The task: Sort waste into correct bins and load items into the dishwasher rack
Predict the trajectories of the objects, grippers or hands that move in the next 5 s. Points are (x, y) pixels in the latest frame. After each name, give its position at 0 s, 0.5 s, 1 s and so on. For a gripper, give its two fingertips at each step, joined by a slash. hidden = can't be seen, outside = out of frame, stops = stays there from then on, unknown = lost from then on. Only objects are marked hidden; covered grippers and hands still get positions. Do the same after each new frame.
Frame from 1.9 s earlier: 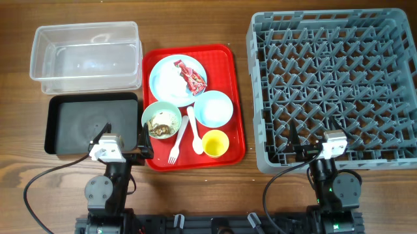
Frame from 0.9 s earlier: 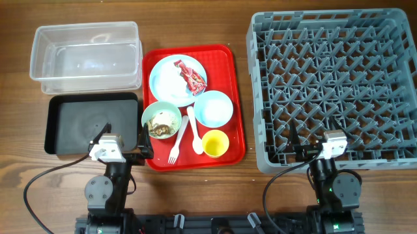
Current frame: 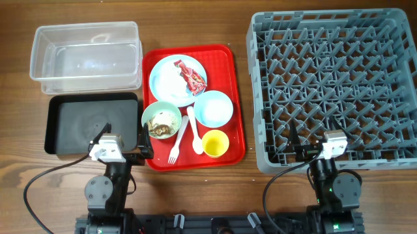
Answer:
crumpled white napkin: (173, 79) (173, 79) (173, 79) (173, 79) (173, 79) hidden hidden hidden hidden (103, 71) hidden
red wrapper: (191, 77) (191, 77) (191, 77) (191, 77) (191, 77) (191, 77) (191, 77) (191, 77) (191, 77) (190, 80) (156, 74)
robot's left gripper: (110, 124)/(145, 124) (110, 125)/(144, 125) (110, 109)/(145, 106) (125, 80)/(157, 78) (159, 78)/(185, 79) (174, 83)/(174, 83) (115, 37)/(118, 36) (108, 49)/(129, 44) (174, 70)/(196, 66) (189, 76)/(195, 75) (185, 74)/(185, 74)
robot's right gripper: (292, 120)/(329, 116) (296, 118)/(332, 116) (297, 102)/(334, 101) (293, 99)/(330, 97) stops

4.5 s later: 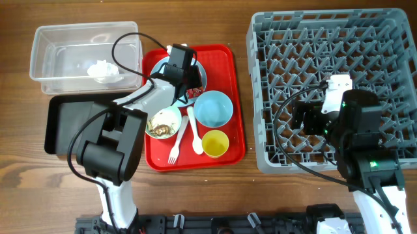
red wrapper: (190, 80) (156, 74) (123, 68) (118, 61) (123, 58) stops
green bowl: (162, 120) (162, 120) (162, 120) (162, 120) (162, 120) (161, 119) (145, 110) (125, 110) (116, 108) (114, 104) (112, 100)
rice and food scraps: (162, 124) (162, 124) (162, 124) (162, 124) (162, 124) (161, 123) (147, 114) (121, 117) (111, 120) (111, 125) (111, 129)
robot's left gripper: (189, 76)/(195, 75) (185, 74)/(185, 74) (96, 42)/(103, 38) (125, 67)/(137, 62) (175, 118)/(187, 118) (181, 121)/(181, 121) (162, 103)/(162, 103) (127, 97)/(127, 97) (111, 96)/(111, 96) (104, 89)/(104, 89) (102, 86)/(102, 86)

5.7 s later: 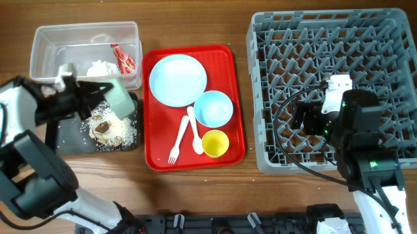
green bowl: (119, 98) (168, 77) (183, 79) (187, 81) stops
yellow cup: (215, 144) (215, 144) (215, 144) (215, 144) (211, 140) (216, 95) (240, 75) (247, 82) (273, 88) (305, 101) (318, 118)
robot's left gripper: (115, 85)/(115, 85) (184, 72)/(184, 72) (186, 78)/(195, 78) (186, 107)/(202, 107) (201, 140)/(201, 140) (206, 98)/(206, 98) (235, 81)/(235, 81) (242, 88)/(242, 88) (193, 92)/(207, 85) (150, 91)/(171, 84) (149, 91)/(170, 84)
robot's right gripper: (293, 102)/(329, 100) (293, 102)/(329, 100) (293, 102)/(329, 100) (293, 102)/(329, 100) (293, 102)/(329, 100) (292, 100)/(328, 99) (246, 95)/(259, 77) (246, 93)/(251, 81) (264, 96)/(279, 95) (321, 110)/(344, 116) (312, 112)/(333, 118)

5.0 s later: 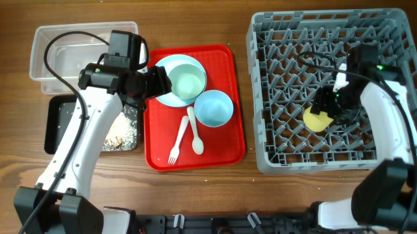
light blue bowl: (213, 109) (213, 109) (213, 109) (213, 109) (218, 109) (264, 21) (295, 24) hidden hidden (270, 48) (270, 48)
robot's left gripper: (149, 91)/(170, 84) (149, 91)/(170, 84) (126, 113)/(148, 102) (106, 113)/(129, 98) (106, 113)/(129, 98) (106, 111)/(129, 95) (106, 110)/(129, 95) (106, 110)/(129, 94) (106, 110)/(130, 94) (91, 119)/(115, 101) (91, 119)/(115, 101)
robot's right gripper: (312, 111)/(333, 117) (308, 112)/(339, 122) (256, 85)/(280, 81) (224, 107)/(240, 104) (236, 107)/(237, 107) (300, 10)/(301, 10) (307, 24)/(307, 24) (302, 37)/(302, 37) (266, 51)/(287, 46) (196, 75)/(213, 72) (202, 83)/(203, 83)

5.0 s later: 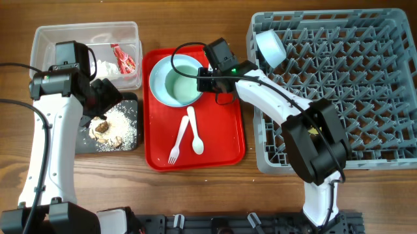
green bowl: (184, 84) (185, 85) (186, 86) (251, 51) (315, 17) (335, 30) (333, 31) (327, 31) (328, 36) hidden (302, 49)
robot's right gripper: (203, 82)/(203, 82) (203, 84)/(208, 85) (200, 88)/(202, 88) (226, 63)/(227, 63) (353, 11)/(353, 10) (350, 30)/(351, 30) (332, 33)/(336, 32) (351, 28)/(351, 28) (334, 42)/(335, 42) (295, 57)/(318, 52) (199, 108)/(217, 101)

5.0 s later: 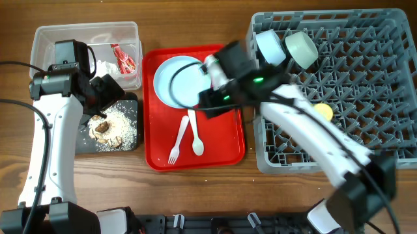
white plastic spoon: (195, 131) (199, 131) (217, 123) (244, 113) (267, 105) (265, 102) stops
white plastic fork: (179, 140) (179, 140) (179, 140) (179, 140) (179, 140) (179, 140) (201, 132) (239, 117) (269, 104) stops
robot's left gripper: (88, 118)/(117, 96) (75, 124)/(101, 99) stops
robot's right gripper: (199, 108)/(217, 101) (194, 135)/(204, 133) (211, 132)/(212, 132) (277, 100)/(279, 100) (267, 103)/(277, 102) (207, 91)/(222, 88) (174, 142)/(187, 139) (206, 136)/(208, 136) (274, 99)/(276, 99) (253, 68)/(269, 67) (202, 85)/(217, 86)

